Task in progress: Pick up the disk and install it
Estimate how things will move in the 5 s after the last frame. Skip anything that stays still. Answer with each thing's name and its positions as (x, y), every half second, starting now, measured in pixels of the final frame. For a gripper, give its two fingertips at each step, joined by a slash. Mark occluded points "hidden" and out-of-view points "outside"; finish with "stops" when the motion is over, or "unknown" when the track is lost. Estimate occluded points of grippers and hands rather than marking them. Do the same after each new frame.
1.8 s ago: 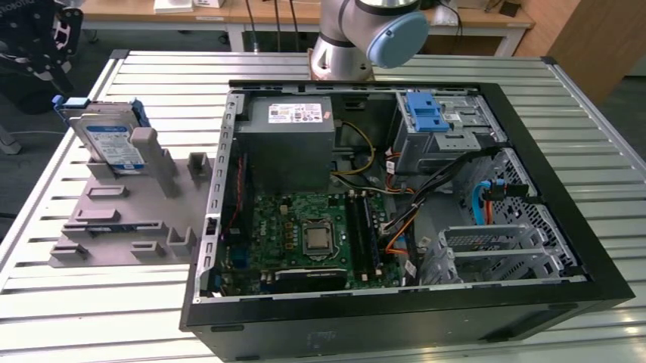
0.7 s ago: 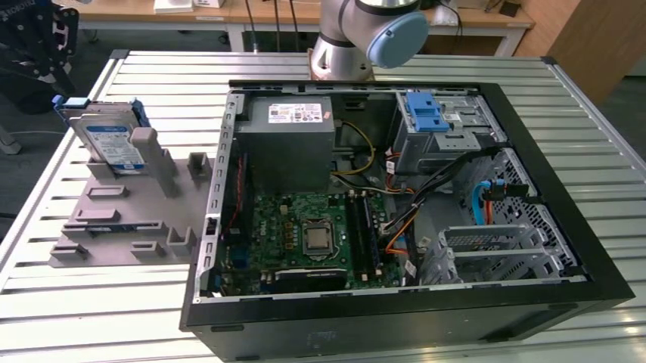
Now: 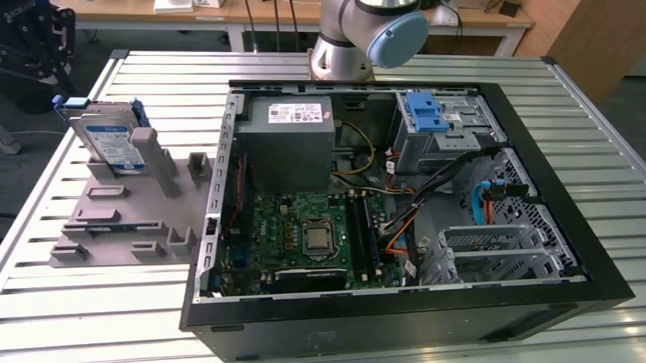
gripper: (70, 94)/(70, 95) (71, 96)/(70, 96) (71, 97)/(71, 97) (72, 98)/(71, 98) (73, 96)/(70, 101) (77, 93)/(69, 106) (82, 90)/(67, 112) (85, 90)/(67, 117) (88, 92)/(71, 119) (91, 97)/(73, 124) (93, 101)/(76, 128)

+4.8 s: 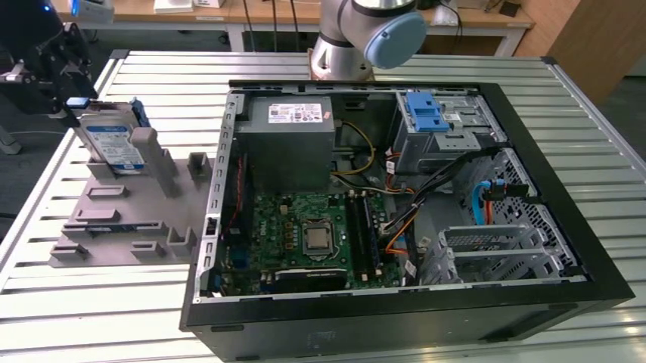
gripper: (92, 100)/(75, 127) (93, 104)/(78, 128) (94, 108)/(80, 132) (96, 111)/(82, 134) (96, 112)/(82, 134) (96, 114)/(84, 134) stops

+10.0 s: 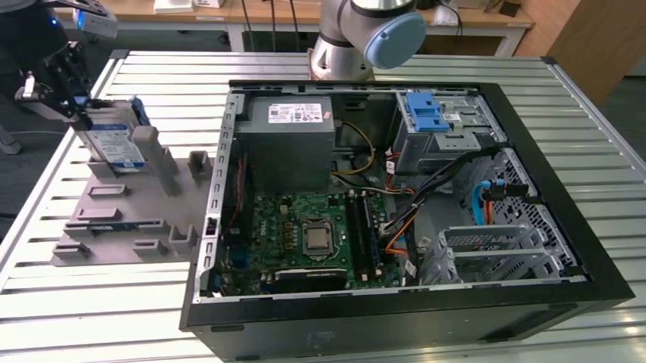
hard disk in blue caddy: (111, 136) (110, 134) (110, 133) (109, 132) (109, 131) (108, 129) (107, 127) (106, 125) (104, 122) (102, 118) (101, 115)
gripper: (93, 118)/(86, 130) (91, 116)/(85, 128) (90, 114)/(83, 126) (90, 114)/(83, 126) (89, 112)/(82, 124) (88, 111)/(81, 123) (86, 108)/(79, 120) (84, 105)/(77, 116) (82, 101)/(75, 113) (80, 98)/(72, 110) (78, 94)/(70, 106)

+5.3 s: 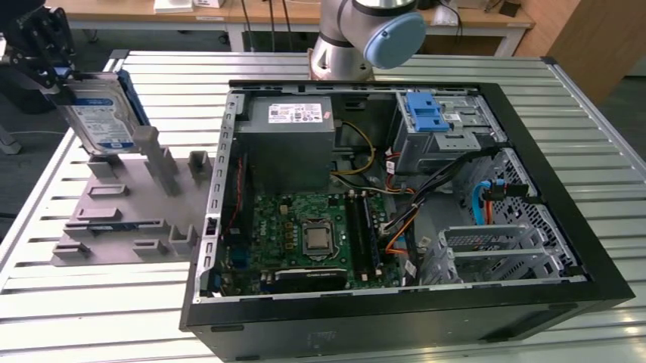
hard disk in blue caddy: (101, 114) (99, 110) (98, 107) (96, 103) (95, 99) (93, 96) (92, 94) (91, 91) (89, 89) (88, 87) (86, 84)
gripper: (77, 93)/(69, 105) (74, 89)/(67, 101) (72, 85)/(64, 97) (69, 81)/(61, 92) (67, 77)/(58, 89) (65, 74)/(56, 86) (63, 71)/(54, 83) (61, 69)/(52, 80) (60, 66)/(51, 78) (58, 64)/(49, 75) (56, 60)/(47, 72)

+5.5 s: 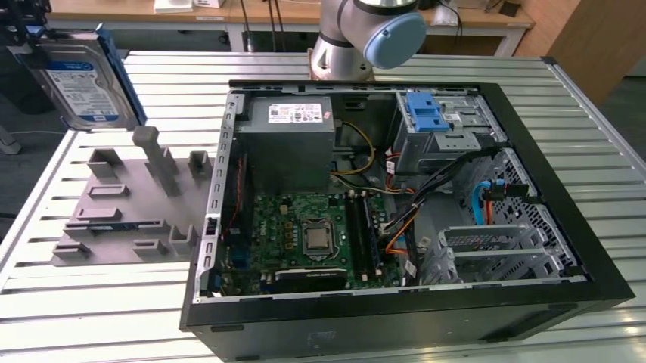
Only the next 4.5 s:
hard disk in blue caddy: (85, 82) (83, 79) (82, 76) (81, 74) (79, 71) (78, 68) (77, 66) (75, 62) (73, 59) (71, 56)
gripper: (54, 57)/(45, 69) (52, 54)/(43, 66) (50, 51)/(41, 63) (48, 48)/(39, 60) (47, 45)/(37, 57) (45, 42)/(35, 54) (43, 39)/(32, 51) (40, 35)/(30, 47) (38, 32)/(27, 43) (36, 28)/(25, 39)

